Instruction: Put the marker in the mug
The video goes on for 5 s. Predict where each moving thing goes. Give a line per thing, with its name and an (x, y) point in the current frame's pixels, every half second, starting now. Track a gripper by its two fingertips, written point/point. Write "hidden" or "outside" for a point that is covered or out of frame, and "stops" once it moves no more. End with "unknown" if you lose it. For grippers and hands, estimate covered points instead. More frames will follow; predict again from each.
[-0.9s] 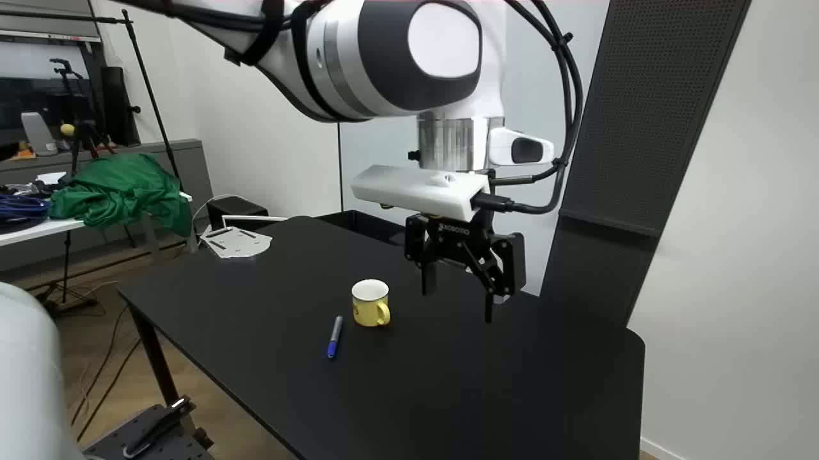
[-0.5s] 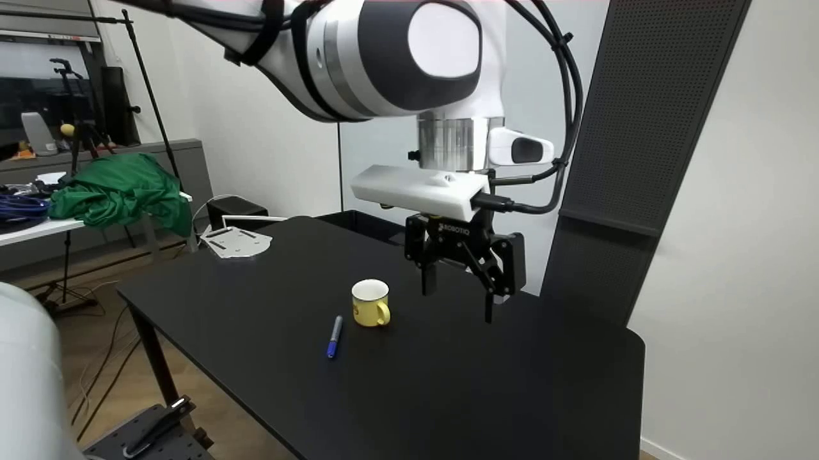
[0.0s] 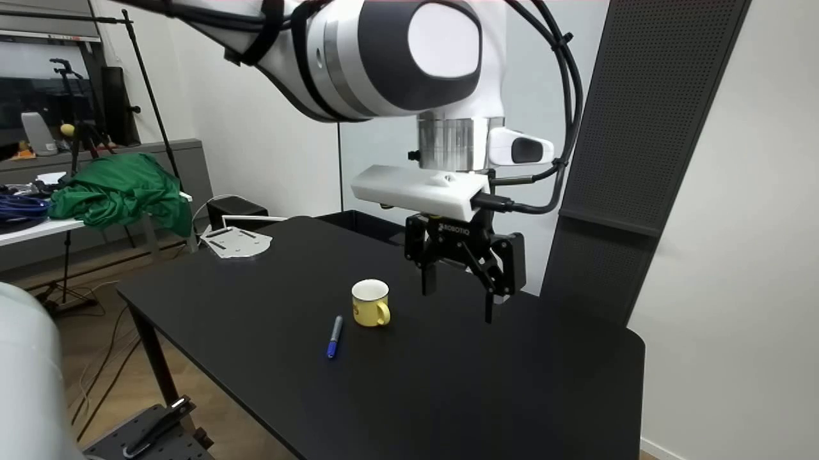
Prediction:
gripper: (491, 316)/(433, 293) (434, 303)/(382, 286) (360, 298)/(310, 284) (388, 284)/(341, 276) (357, 300)/(312, 303) (357, 305)/(312, 309) (347, 318)/(306, 322) (348, 320)/(309, 324) (370, 323)/(335, 325) (346, 340)/(314, 336) (339, 336)/(320, 333)

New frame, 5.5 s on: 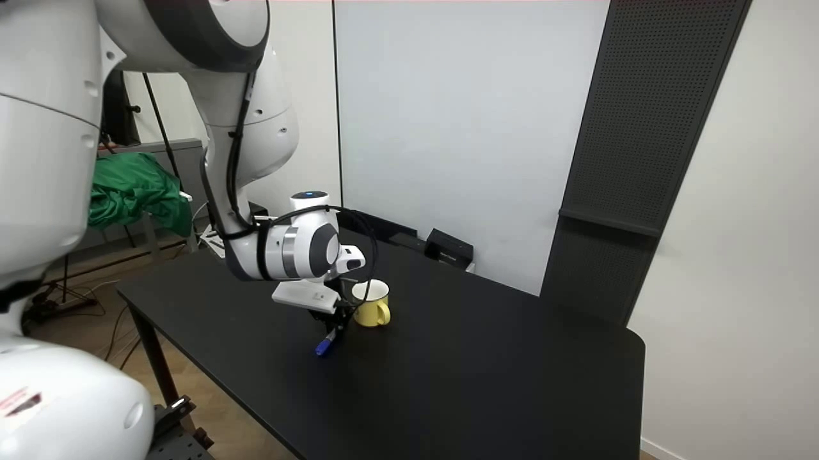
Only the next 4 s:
blue and grey marker: (330, 337) (334, 316) (339, 290) (337, 280) (341, 280) (350, 283) (358, 288) (364, 294) (371, 300)
gripper: (339, 332)/(332, 331) (343, 310)/(336, 309) (347, 289)/(339, 288) (345, 285)/(337, 283) (347, 285)/(340, 282) (357, 290)/(350, 287) (364, 287)/(357, 285) (367, 290)/(361, 287) (377, 290)/(359, 280)

